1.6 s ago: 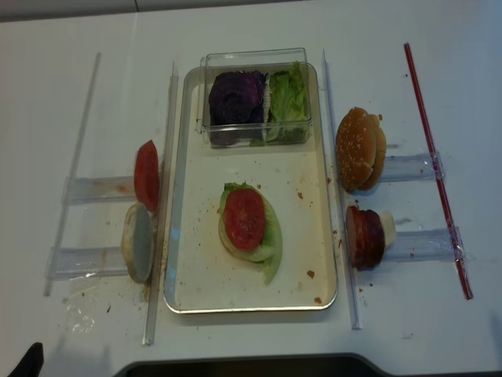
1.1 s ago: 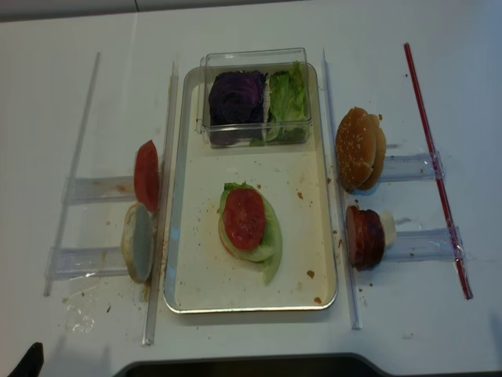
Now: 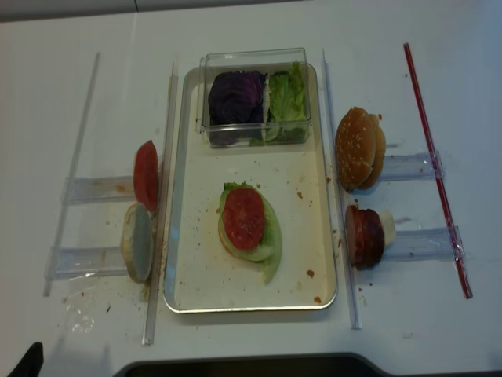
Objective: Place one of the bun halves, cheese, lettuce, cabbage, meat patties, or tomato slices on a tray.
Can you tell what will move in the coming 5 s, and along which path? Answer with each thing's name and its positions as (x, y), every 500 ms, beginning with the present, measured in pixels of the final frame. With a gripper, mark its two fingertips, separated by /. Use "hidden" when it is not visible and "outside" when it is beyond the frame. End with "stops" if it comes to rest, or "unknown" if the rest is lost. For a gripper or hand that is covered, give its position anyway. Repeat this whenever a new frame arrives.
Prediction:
left gripper: (35, 342)/(42, 344) (33, 341)/(39, 343) (30, 340)/(36, 341) (29, 339)/(35, 340) (27, 338)/(33, 339) stops
right gripper: outside outside outside (380, 183)/(418, 183) (361, 197)/(401, 196) (347, 213)/(384, 210) (346, 223)/(376, 218) (345, 233)/(368, 226) (351, 232)/(360, 228) (354, 232)/(360, 229) (351, 228)/(357, 225)

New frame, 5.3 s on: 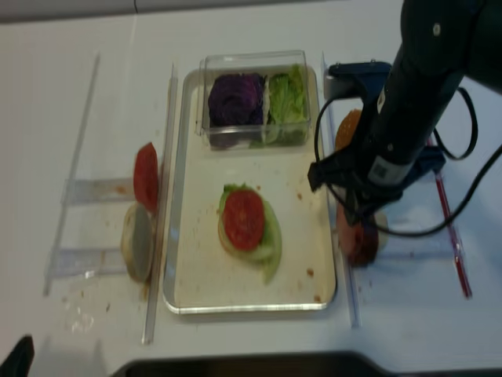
pink round meat slice: (348, 228) (346, 215) (331, 175) (304, 166) (282, 170) (263, 183) (245, 196) (242, 207) (242, 214) (240, 220) (243, 222)
right gripper: (350, 225)/(355, 222) (350, 215)/(355, 213) (336, 173)/(340, 175) (311, 164)/(315, 167) (290, 166)/(293, 170) (272, 178)/(275, 182) (254, 190)/(257, 194) (248, 200)/(252, 204) (249, 207)/(252, 210) (249, 214)/(253, 219) (243, 214)/(267, 224)

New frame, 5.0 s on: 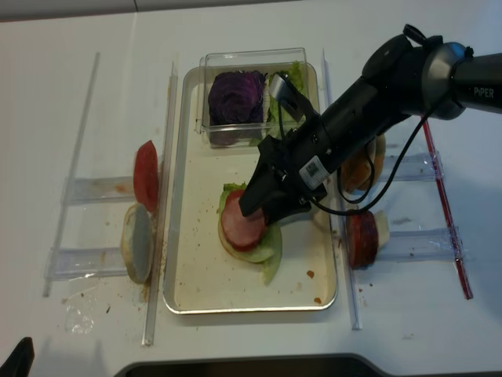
right gripper: (243, 214)/(267, 224) (255, 192)/(282, 198) (270, 168)/(300, 171) (307, 142)/(342, 135) (354, 117)/(388, 107) (407, 90)/(441, 80) (451, 99)/(485, 91) outside outside outside outside

